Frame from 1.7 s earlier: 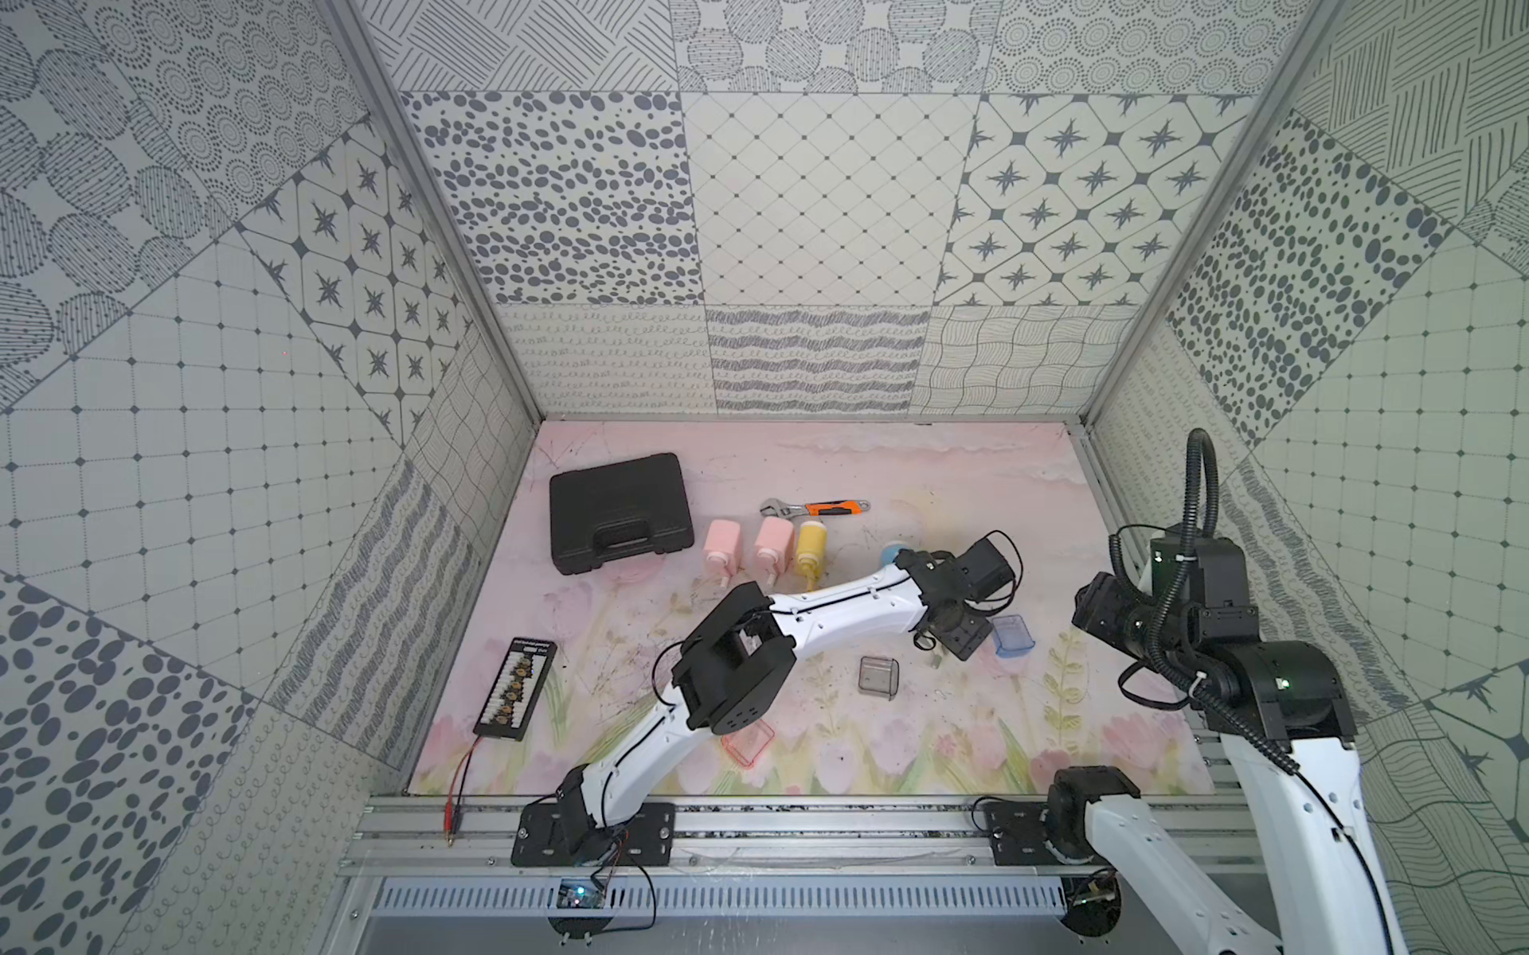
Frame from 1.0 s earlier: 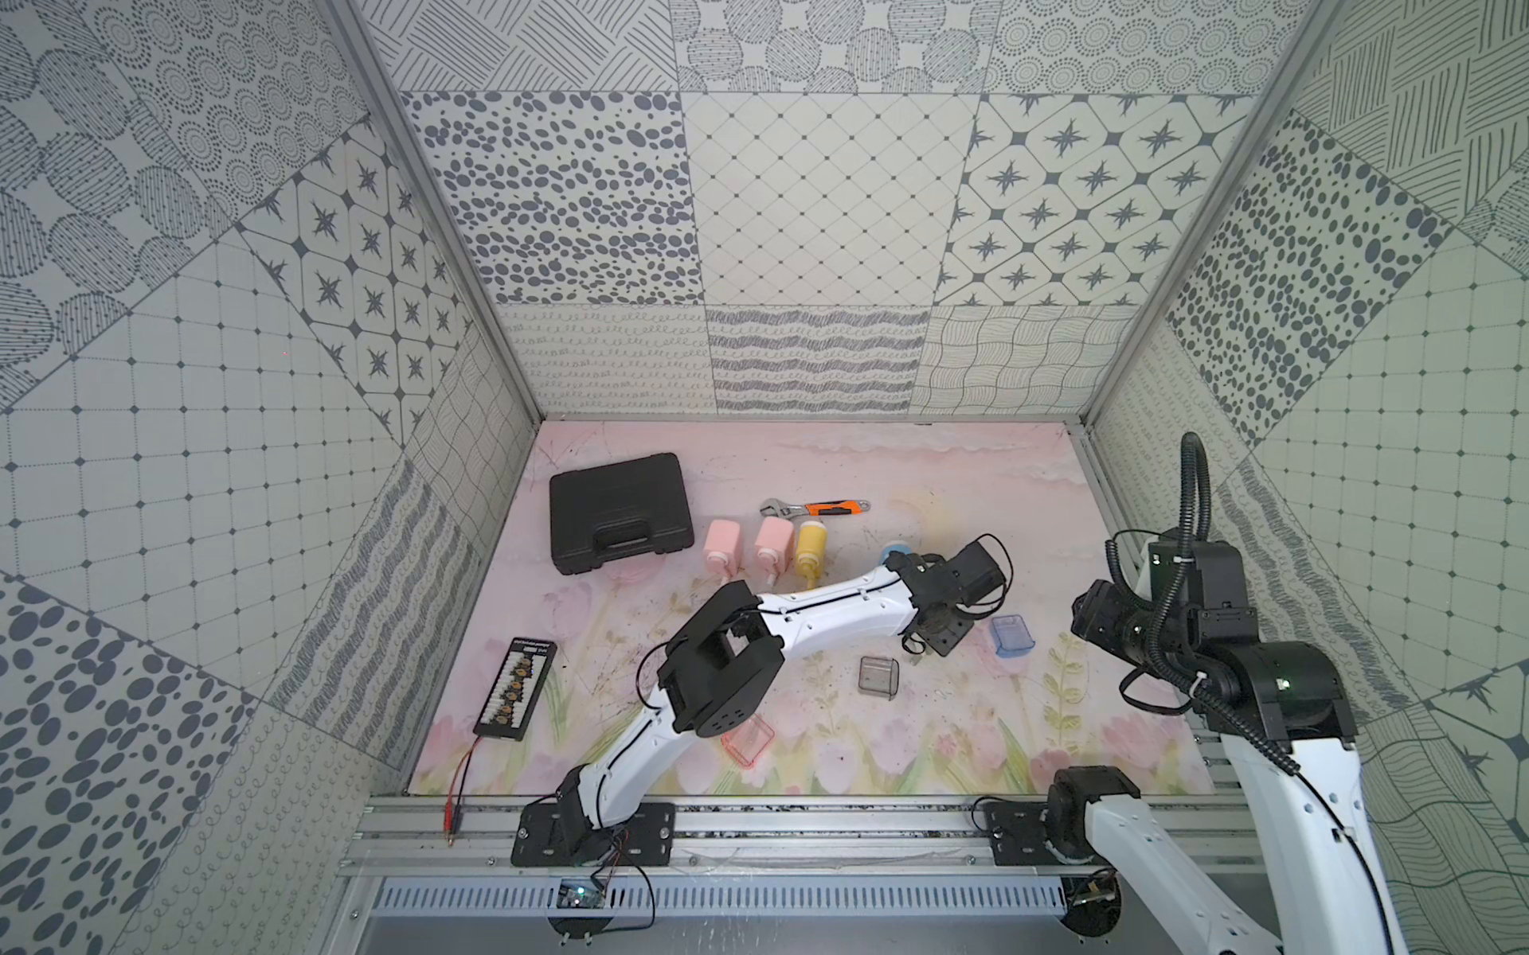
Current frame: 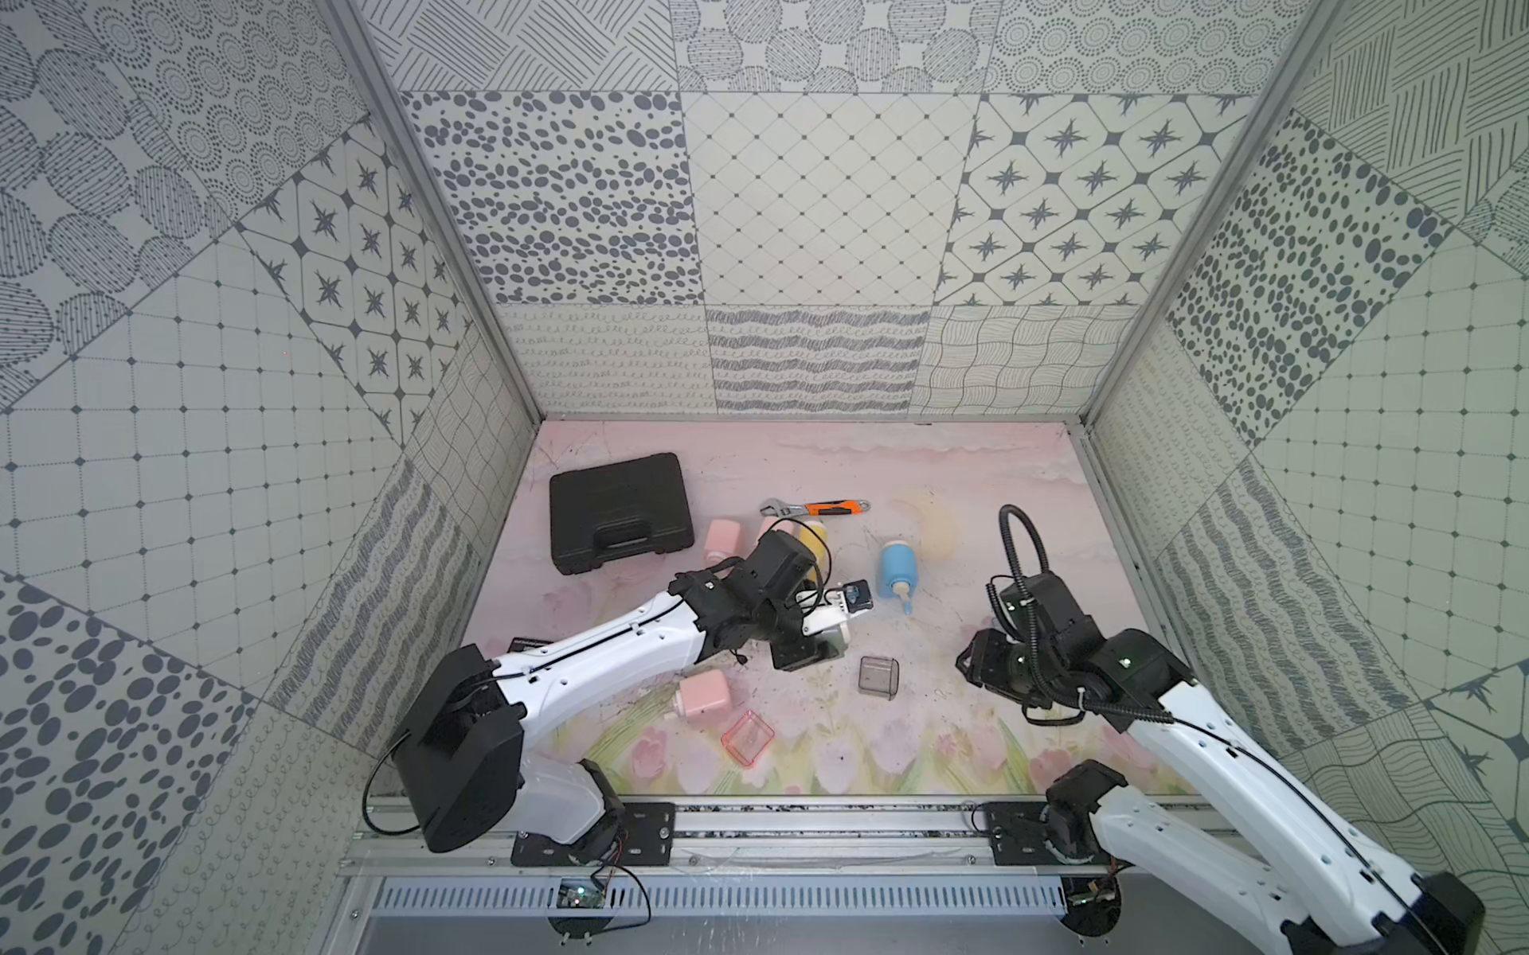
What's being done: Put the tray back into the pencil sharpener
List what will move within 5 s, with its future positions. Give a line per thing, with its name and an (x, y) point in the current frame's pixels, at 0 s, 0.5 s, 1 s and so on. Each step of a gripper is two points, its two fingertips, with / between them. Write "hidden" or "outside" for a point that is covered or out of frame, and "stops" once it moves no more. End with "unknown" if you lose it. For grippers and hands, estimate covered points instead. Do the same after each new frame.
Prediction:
green pencil sharpener: (824, 637) (816, 659) (820, 664) (822, 666) (824, 668) (824, 668) (823, 665) (822, 664) (822, 664) (822, 662) (832, 628)
clear grey tray: (877, 676) (877, 676) (877, 676) (873, 674) (857, 672) (849, 671) (845, 668) (843, 666) (843, 666) (837, 664) (843, 629)
robot's left gripper: (826, 614)/(835, 652) (822, 645)/(820, 681) (836, 647)/(833, 683) (835, 647)/(831, 685) (827, 649)/(823, 685) (827, 648)/(823, 684) (826, 640)/(821, 682) (824, 640)/(821, 678) (825, 641)/(821, 678) (825, 638)/(823, 675) (828, 626)/(829, 663)
robot's right gripper: (958, 662)/(985, 674) (900, 660)/(924, 672) (886, 663)/(909, 674) (879, 671)/(896, 680) (862, 675)/(877, 681) (854, 672)/(868, 678) (868, 674)/(881, 678) (848, 668)/(860, 672) (874, 655)/(889, 662) (848, 665)/(858, 670) (863, 657)/(879, 666)

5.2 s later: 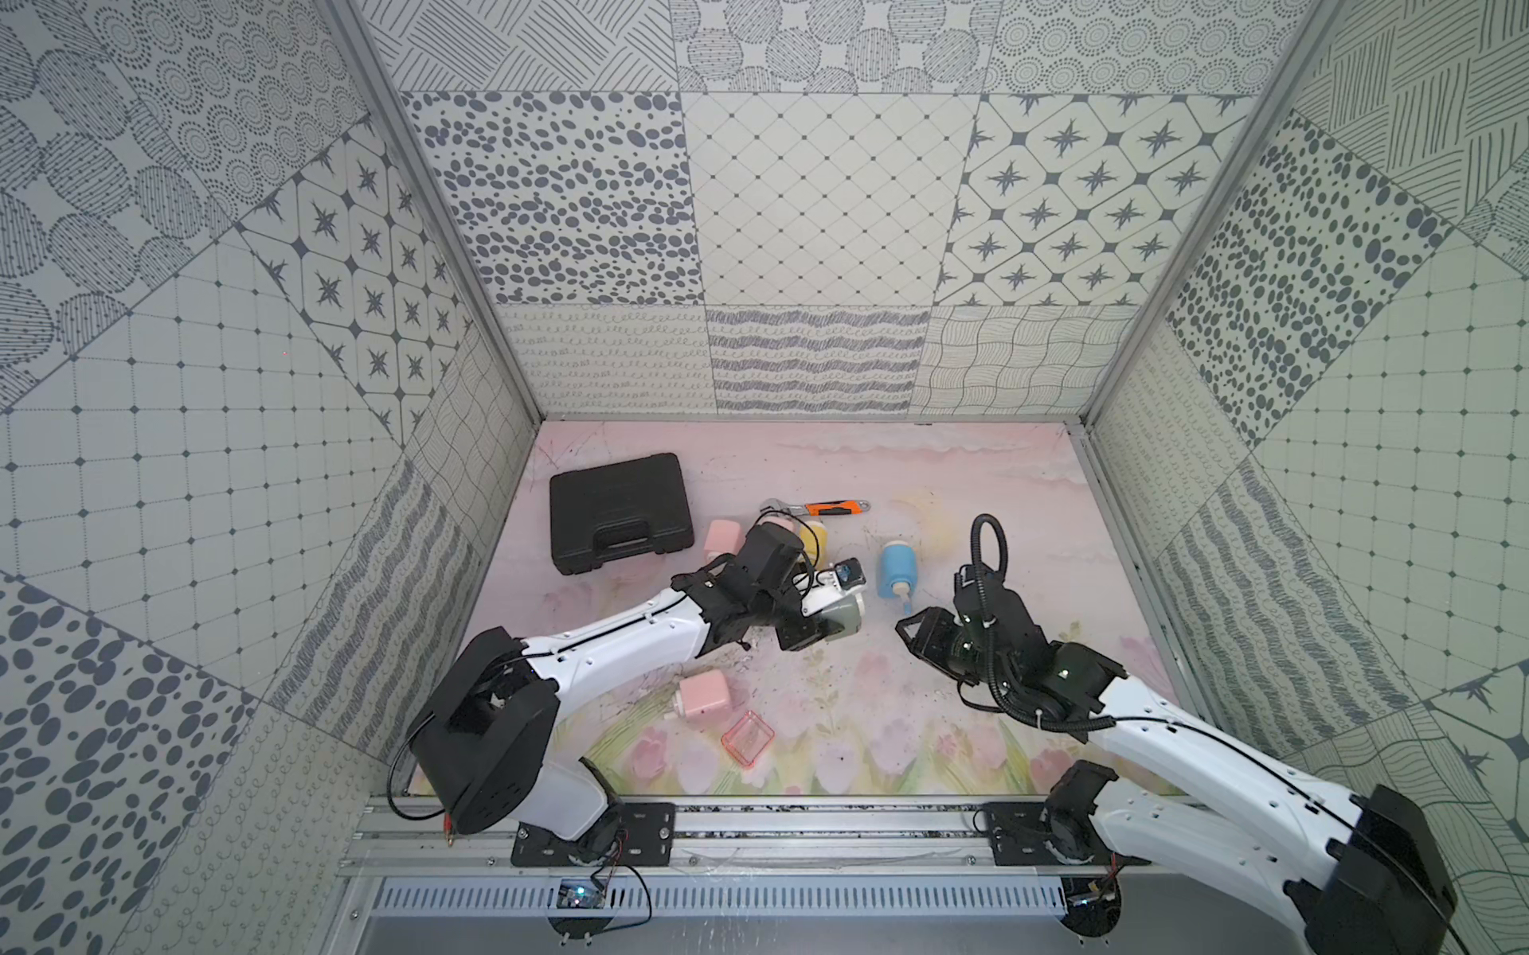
green pencil sharpener: (836, 614) hidden hidden hidden hidden hidden (851, 563) stops
clear grey tray: (846, 614) hidden hidden hidden hidden hidden hidden hidden hidden hidden (853, 544)
clear blue tray: hidden hidden hidden hidden hidden hidden (1011, 635) (1011, 635) (1007, 629) (984, 638) (954, 658)
robot's left gripper: (828, 591)/(840, 626) (835, 537)/(867, 556) (835, 541)/(868, 553) (839, 552)/(870, 564) (837, 553)/(870, 564) (830, 536)/(875, 548) (803, 523)/(846, 530) (811, 512)/(853, 520) (824, 501)/(863, 511) (823, 497)/(862, 507) (775, 506)/(814, 509)
robot's right gripper: (898, 625)/(915, 636) (953, 592)/(972, 605) (961, 609)/(981, 622) (967, 616)/(987, 628) (971, 625)/(993, 638) (970, 628)/(996, 642) (1022, 634)/(1050, 661) (1018, 638)/(1030, 659) (1016, 639)/(1020, 646) (1034, 611)/(1035, 611) (959, 676)/(960, 676)

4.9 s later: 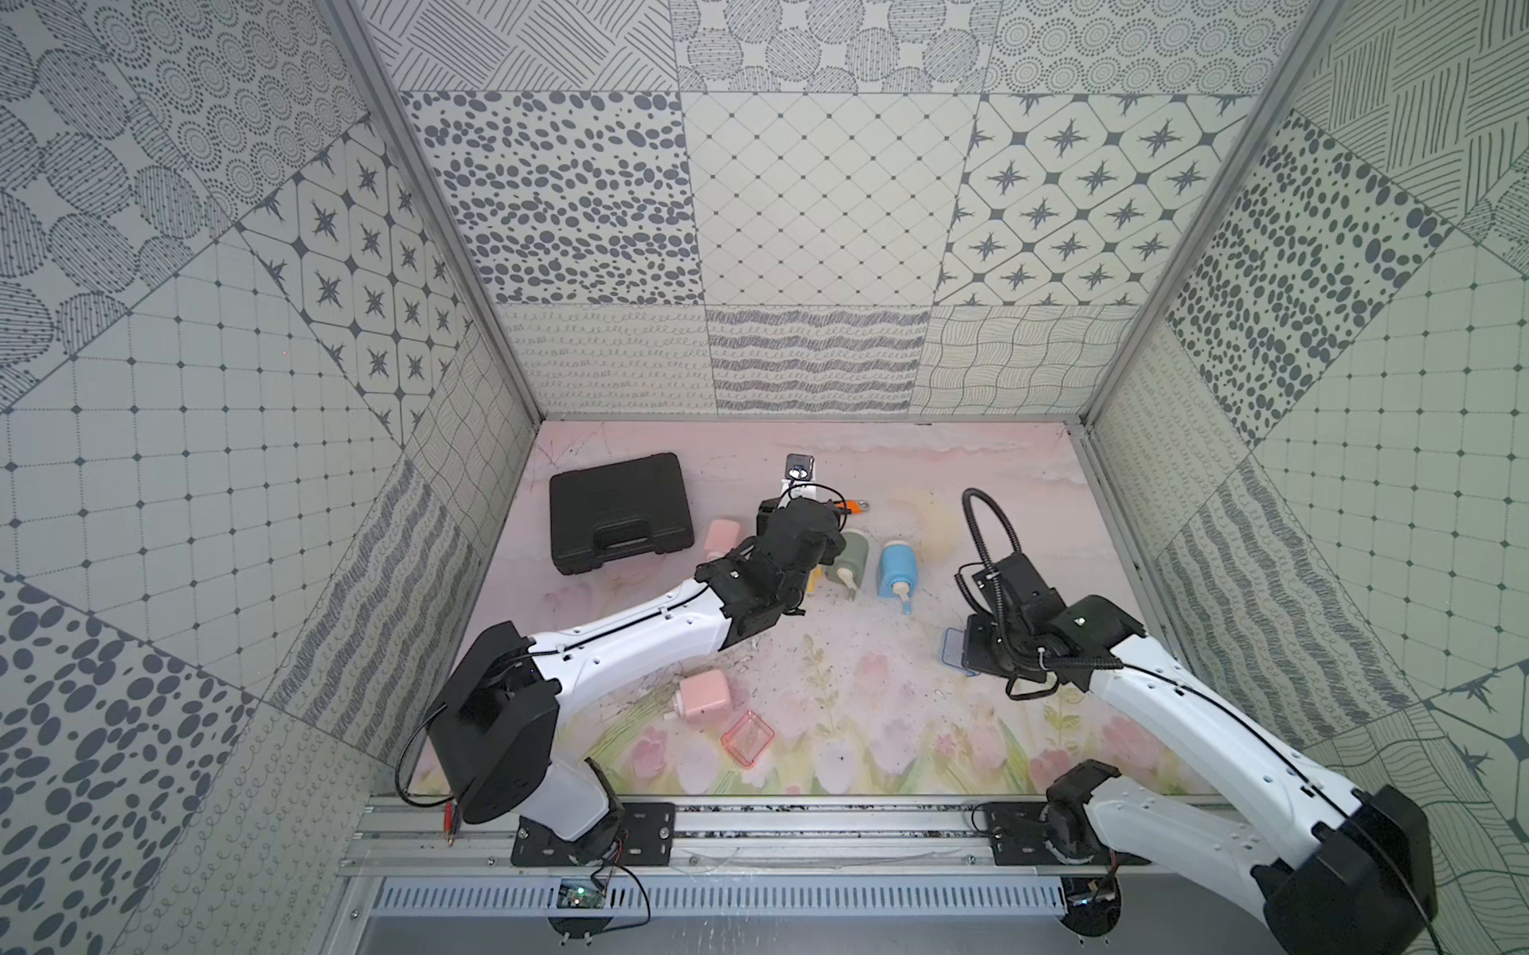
blue pencil sharpener: (896, 573) (896, 573) (896, 573) (896, 573) (896, 573) (900, 577) hidden (872, 695) stops
clear blue tray: (960, 649) (929, 695) stops
robot's left gripper: (790, 499)/(829, 504) (758, 517)/(796, 515) (749, 516)/(787, 512) (737, 516)/(776, 511) (731, 520)/(769, 515) (726, 523)/(764, 518) (711, 539)/(749, 533) (688, 552)/(725, 544) (695, 560)/(727, 553) (695, 556)/(739, 550) (753, 574)/(801, 596)
robot's right gripper: (975, 653)/(977, 653) (950, 697)/(951, 697) (934, 677)/(965, 677) (893, 565)/(936, 571) (877, 565)/(914, 569) (880, 569)/(912, 574) (867, 599)/(904, 603) (852, 681)/(890, 690) (852, 677)/(888, 692) (841, 663)/(892, 685) (959, 624)/(1007, 654)

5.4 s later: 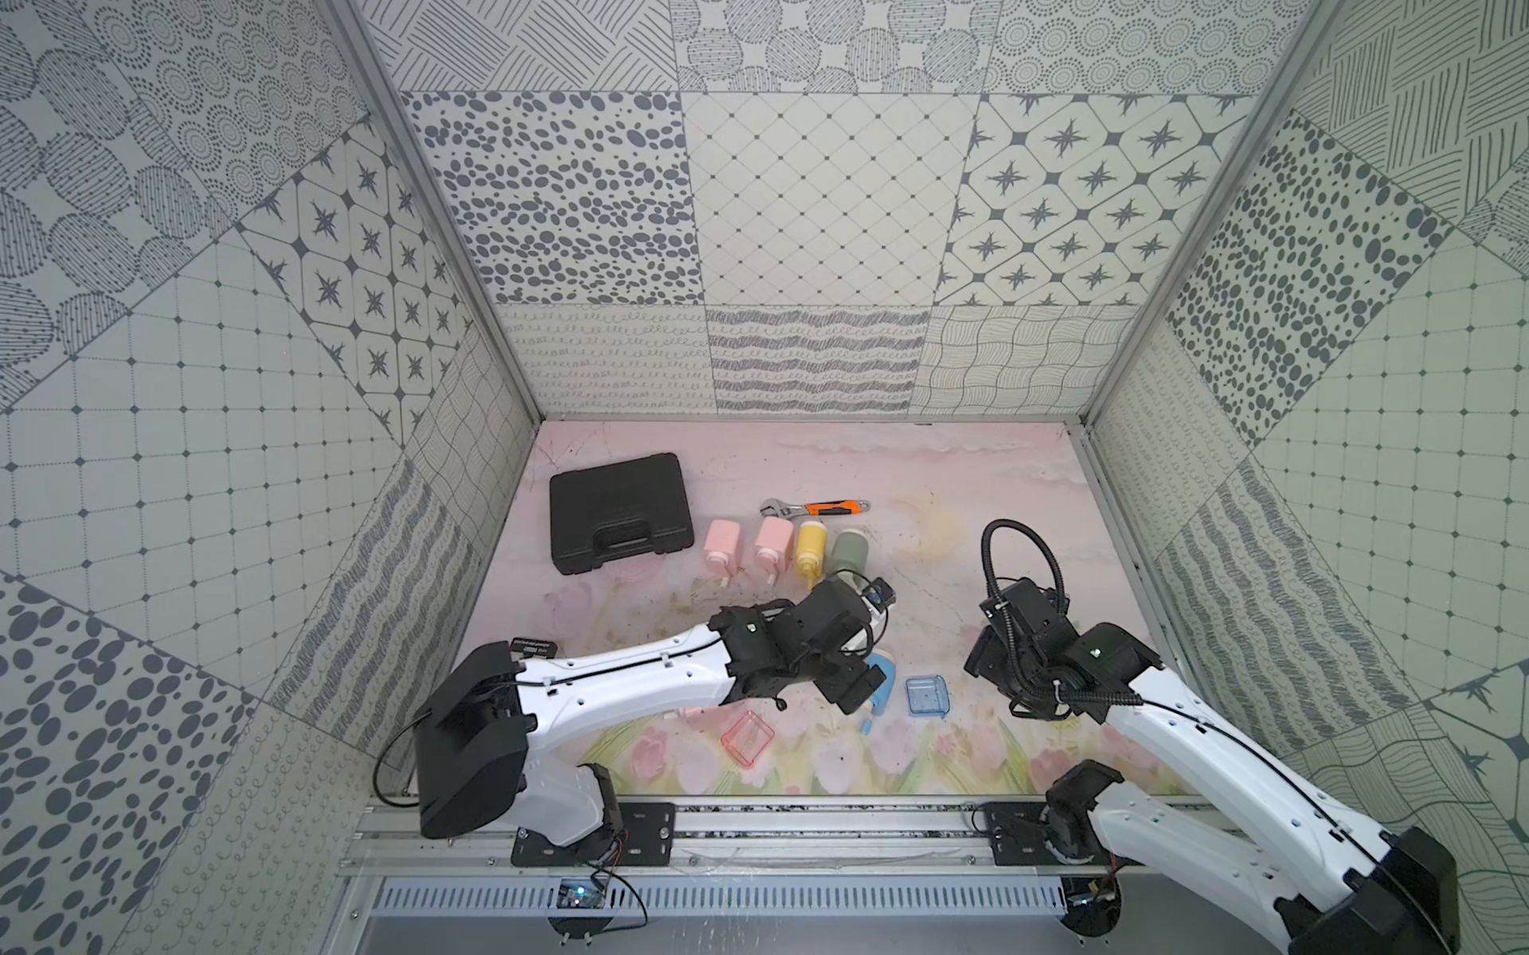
robot's left gripper: (836, 625)/(877, 675) (864, 651)/(904, 702) (858, 660)/(884, 700) (845, 658)/(861, 692) (852, 662)/(859, 698) stops
robot's right gripper: (974, 658)/(1017, 685) (981, 661)/(1026, 686) (989, 666)/(1032, 691) (963, 682)/(999, 700) (933, 694)/(955, 705) (905, 698)/(923, 706) (918, 688)/(941, 699) (911, 682)/(925, 689) (911, 682)/(922, 688) (911, 685)/(919, 689) (901, 685)/(909, 689)

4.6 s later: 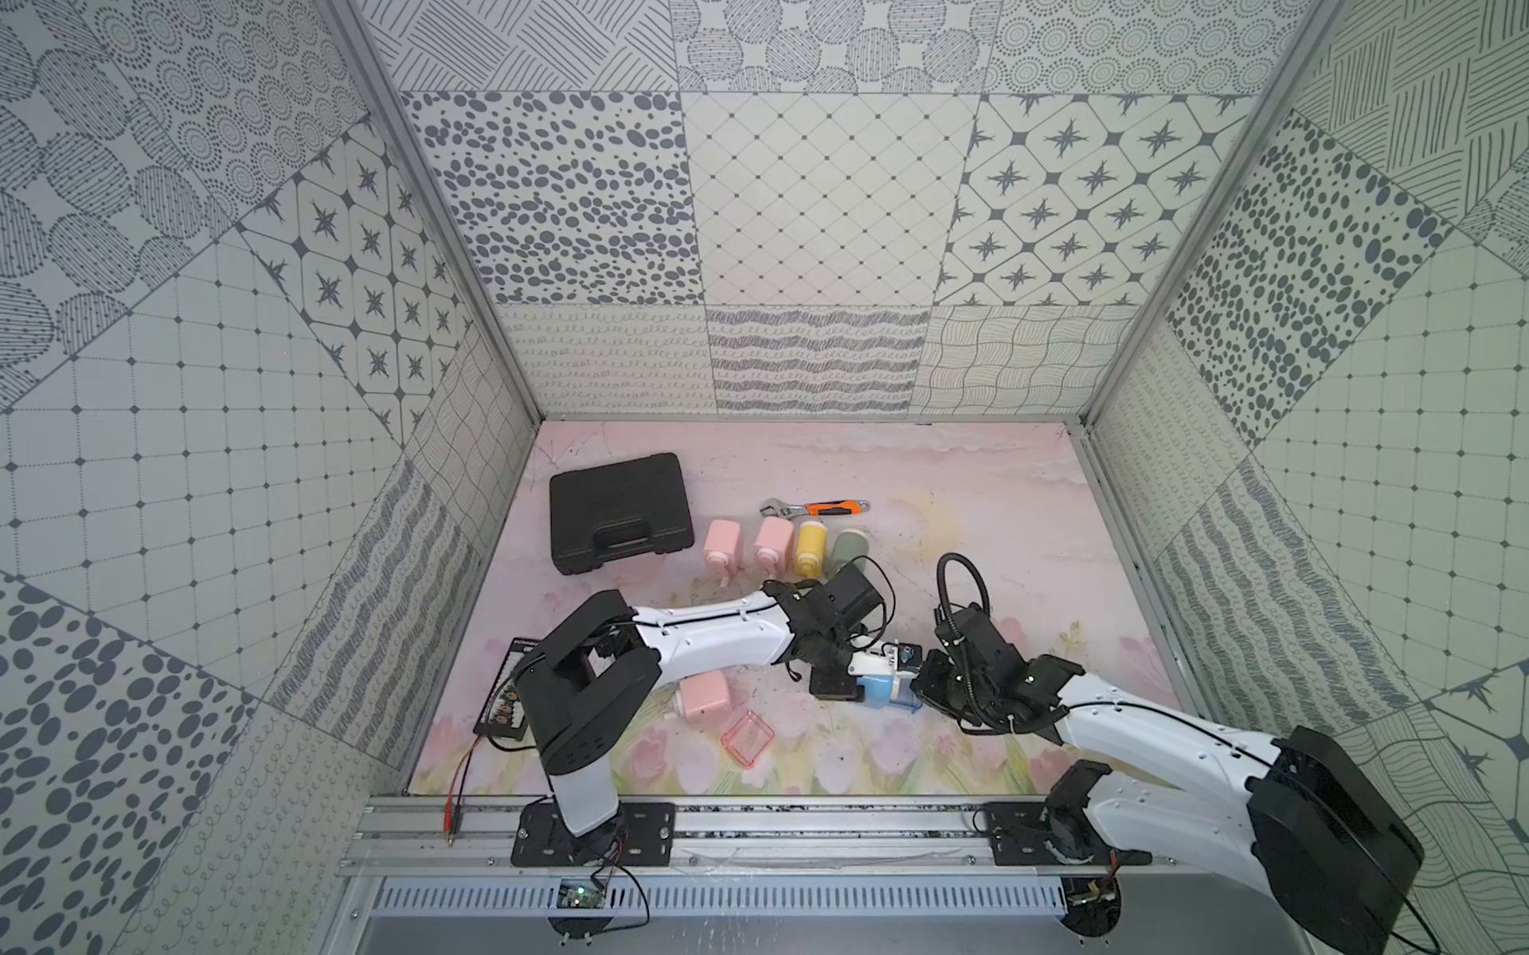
blue pencil sharpener: (872, 685) (873, 684) (874, 683) (877, 679) (899, 626) hidden hidden hidden hidden (884, 561) (884, 561)
clear blue tray: (903, 690) (900, 688) (897, 686) (893, 681) (911, 625) hidden hidden hidden hidden (889, 542) (889, 542)
robot's left gripper: (864, 663)/(861, 700) (864, 661)/(863, 698) (864, 660)/(864, 697) (867, 658)/(870, 694) (873, 634)/(884, 668) (896, 553)/(925, 573) (879, 553)/(909, 566) (873, 565)/(903, 576) (862, 560)/(913, 579) (848, 546)/(903, 573) (760, 534)/(804, 581)
robot's right gripper: (911, 685)/(918, 689) (898, 683)/(907, 688) (930, 672)/(939, 679) (897, 683)/(905, 689) (948, 638)/(958, 648) (988, 626)/(1002, 637) (992, 634)/(1007, 645) (993, 635)/(1009, 646) (996, 637)/(1014, 650) (990, 634)/(1010, 647) (880, 651)/(905, 650)

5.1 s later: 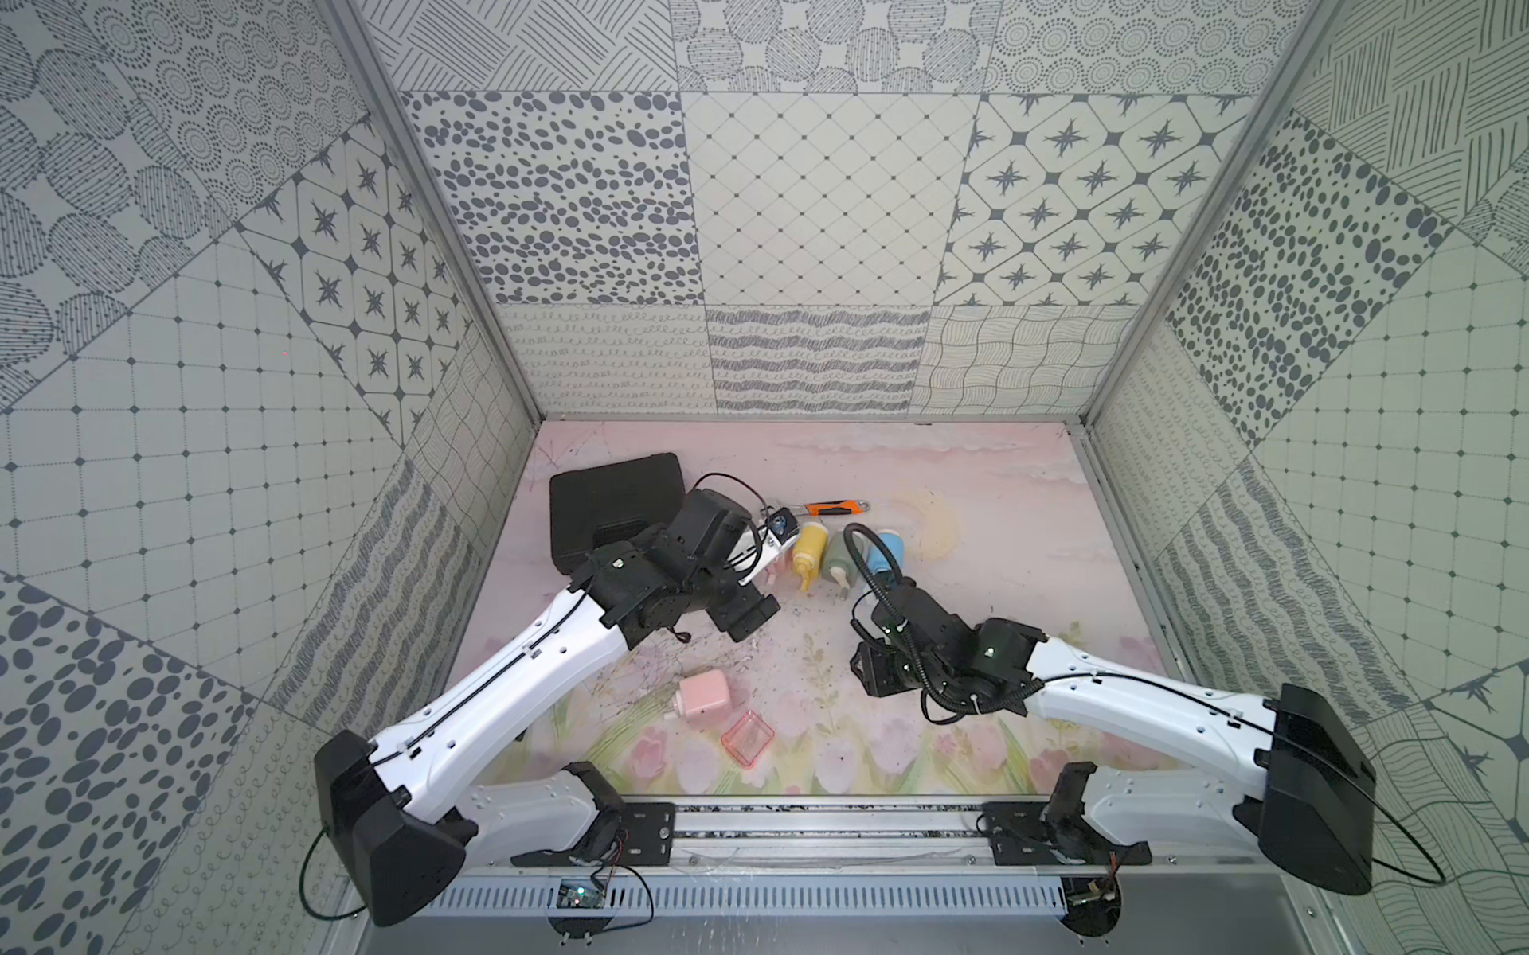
clear pink tray: (745, 738) (745, 738) (745, 738) (745, 742) (749, 735) (836, 683) (874, 695) (882, 692) (882, 692) (882, 692) hidden
robot's left gripper: (734, 551)/(771, 603) (680, 646)/(696, 713) (676, 636)/(694, 705) (633, 590)/(670, 653) (622, 581)/(663, 638) (634, 578)/(675, 635) (664, 600)/(697, 662) (670, 612)/(699, 675) (678, 638)/(698, 701) stops
robot's right gripper: (851, 665)/(876, 660) (820, 681)/(846, 674) (764, 730)/(791, 709) (753, 728)/(771, 713) (764, 722)/(766, 720) (838, 662)/(838, 662) (872, 675)/(872, 675) (867, 665)/(872, 638) (882, 653)/(909, 654) (907, 693)/(928, 720) (872, 706)/(886, 729)

